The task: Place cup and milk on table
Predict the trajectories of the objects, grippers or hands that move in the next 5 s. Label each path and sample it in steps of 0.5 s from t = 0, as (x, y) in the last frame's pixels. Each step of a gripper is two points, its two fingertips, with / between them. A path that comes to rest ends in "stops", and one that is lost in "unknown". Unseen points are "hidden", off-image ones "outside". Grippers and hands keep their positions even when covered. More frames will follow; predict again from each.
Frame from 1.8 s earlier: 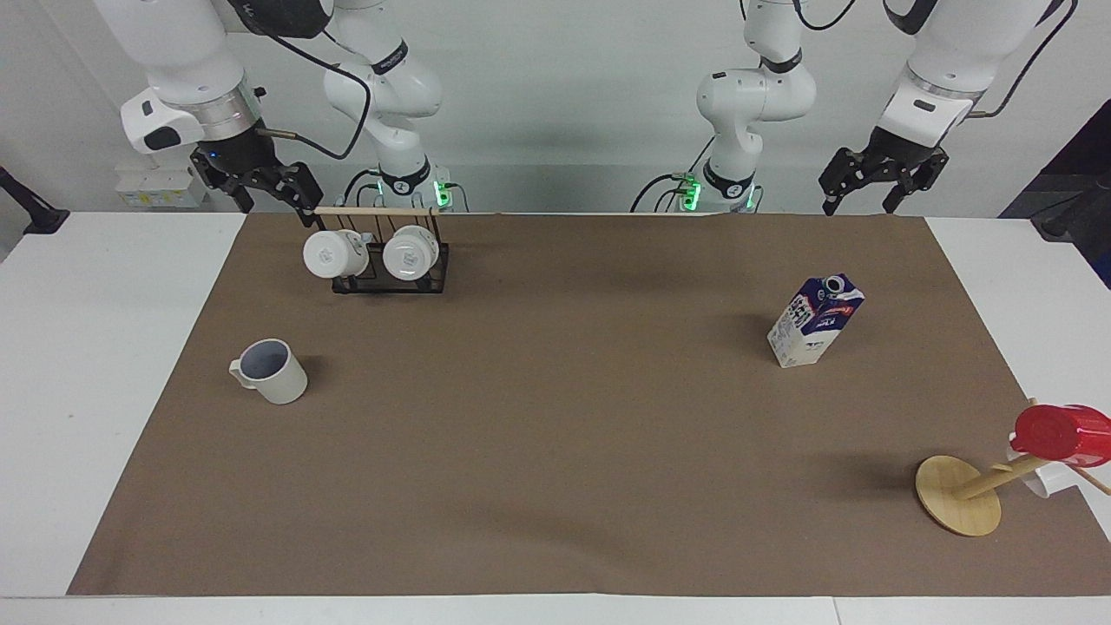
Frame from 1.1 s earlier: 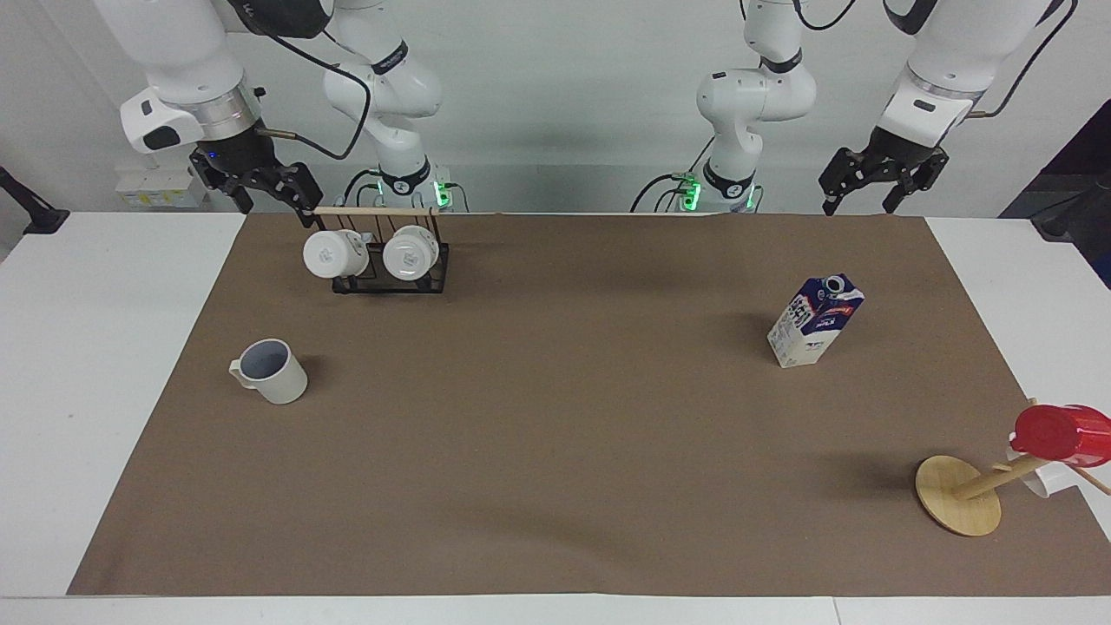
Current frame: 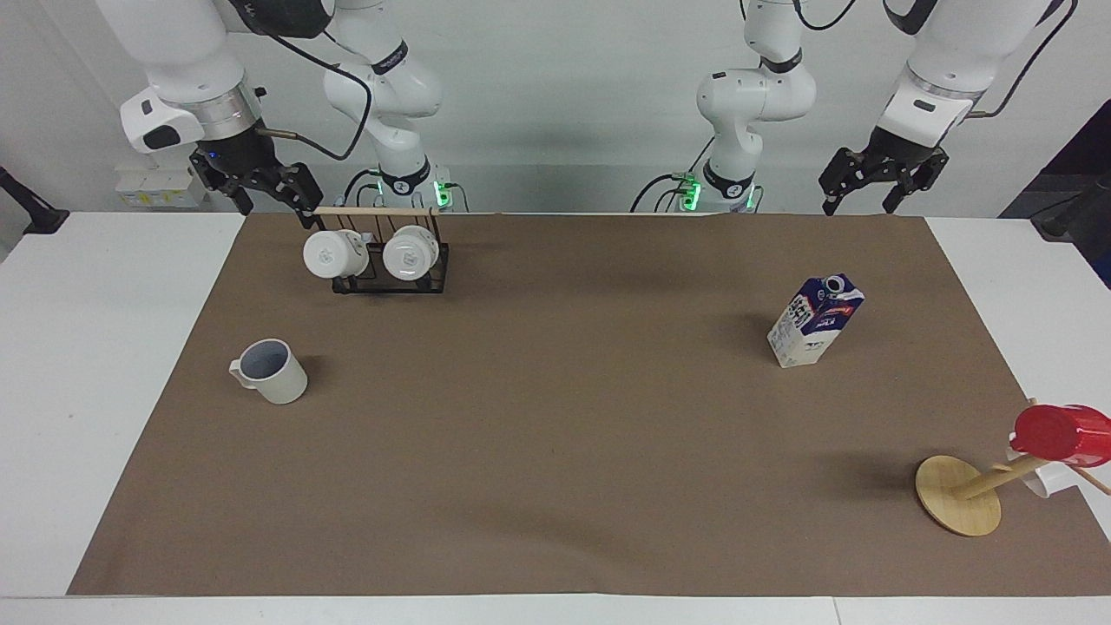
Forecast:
robot's right gripper: (249, 211)/(307, 224) (253, 211)/(311, 223) (253, 211)/(312, 223) (254, 211)/(312, 223) (254, 211)/(312, 223) (247, 217)/(306, 229) (232, 242)/(290, 253) (207, 316)/(261, 325) (247, 348)/(299, 354) (269, 358)/(316, 363) (280, 371)/(317, 375)

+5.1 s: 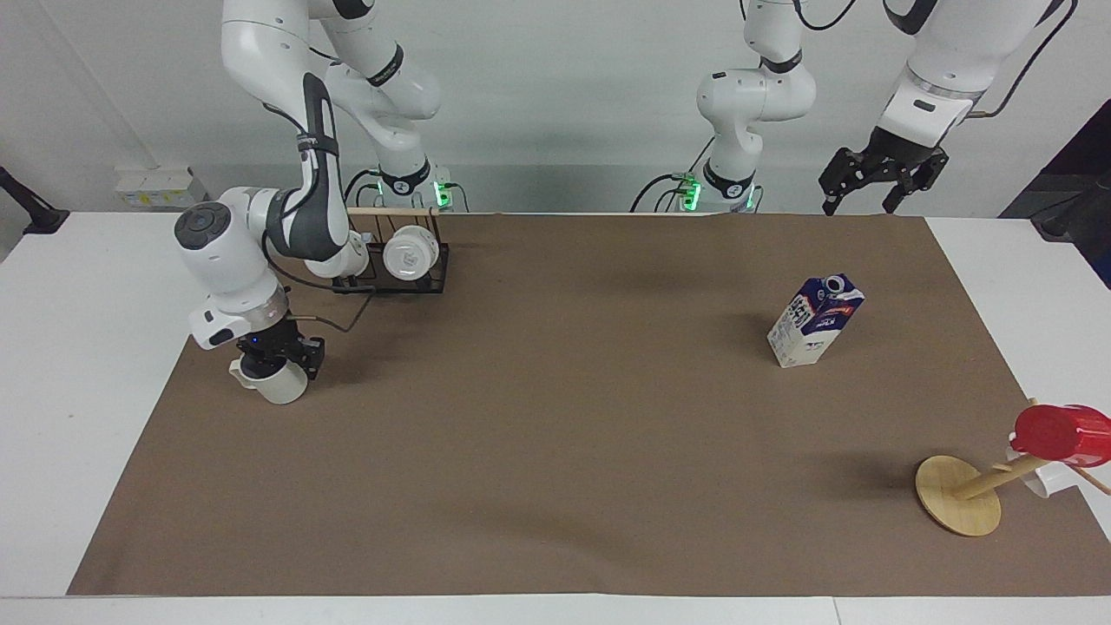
white mug with dark interior: (271, 371) (276, 373) (280, 372) (362, 361) (452, 337) (499, 326) (540, 341) (557, 354) stops
robot's right gripper: (286, 373)/(314, 376) (300, 376)/(302, 376) (303, 370)/(305, 370) (390, 356)/(392, 356) (487, 328)/(490, 328) (523, 324)/(525, 324) (572, 340)/(575, 341) (571, 353)/(582, 355) (559, 352)/(589, 359) (510, 353)/(562, 367) (344, 324)/(400, 340)

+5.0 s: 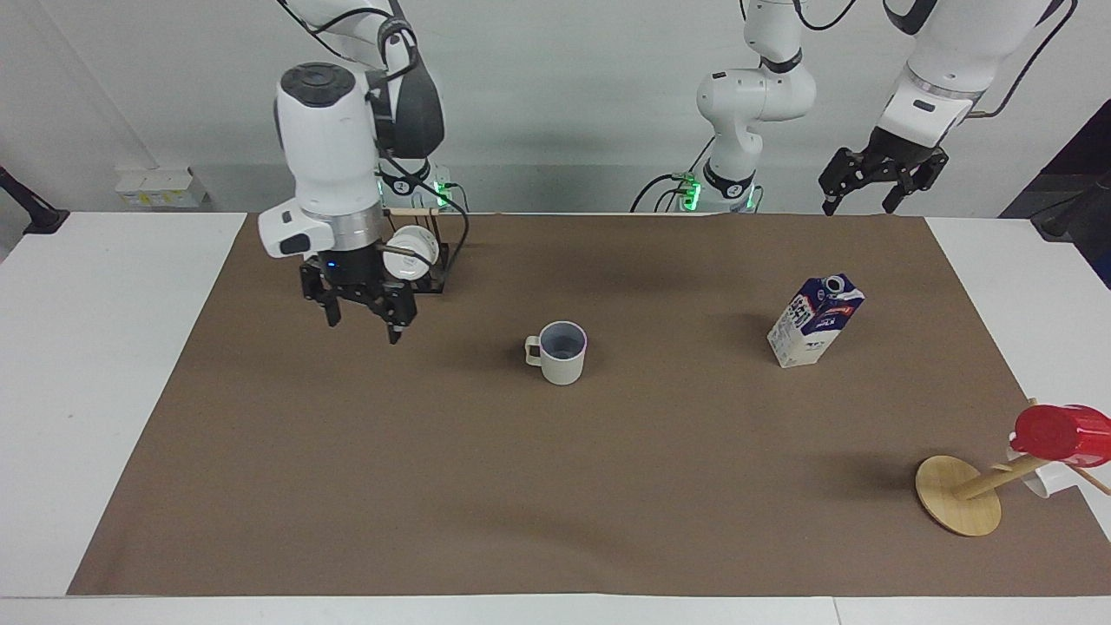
blue and white milk carton: (814, 321) (814, 321) (814, 321) (814, 321) (814, 321) (816, 321) (815, 321) (780, 324) (694, 323) (667, 328) (664, 333)
robot's left gripper: (831, 211)/(887, 208) (822, 222)/(878, 221) (815, 249)/(870, 250) (806, 270)/(859, 272) (815, 287)/(866, 287) (813, 295)/(854, 295) (823, 298)/(849, 297) (783, 302)/(806, 300) (685, 293)/(708, 292) (663, 313)/(685, 311) (654, 313)/(689, 311)
robot's right gripper: (337, 323)/(393, 339) (264, 270)/(320, 284) (257, 235)/(317, 248) (261, 224)/(321, 237) stops

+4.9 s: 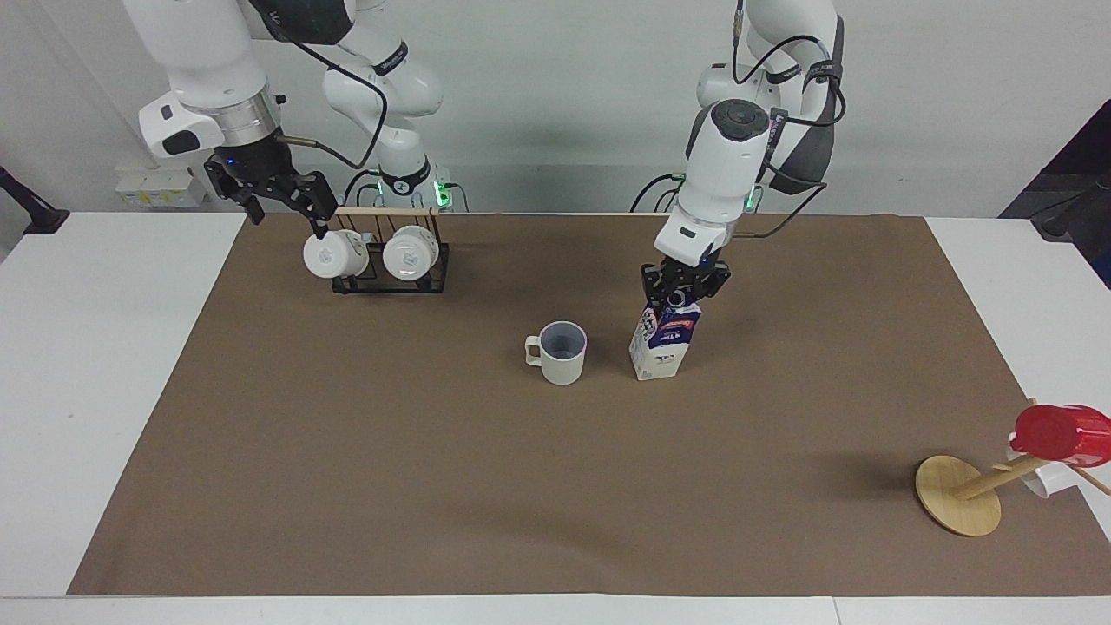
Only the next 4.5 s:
robot's left gripper: (659, 315)/(685, 313) (649, 288)/(700, 286) (697, 269)/(753, 269) (743, 269)/(800, 267) (778, 272)/(833, 267) (805, 258)/(860, 251) (818, 248)/(873, 240) (840, 246)/(893, 237) (860, 245)/(914, 237) (864, 242)/(919, 234)

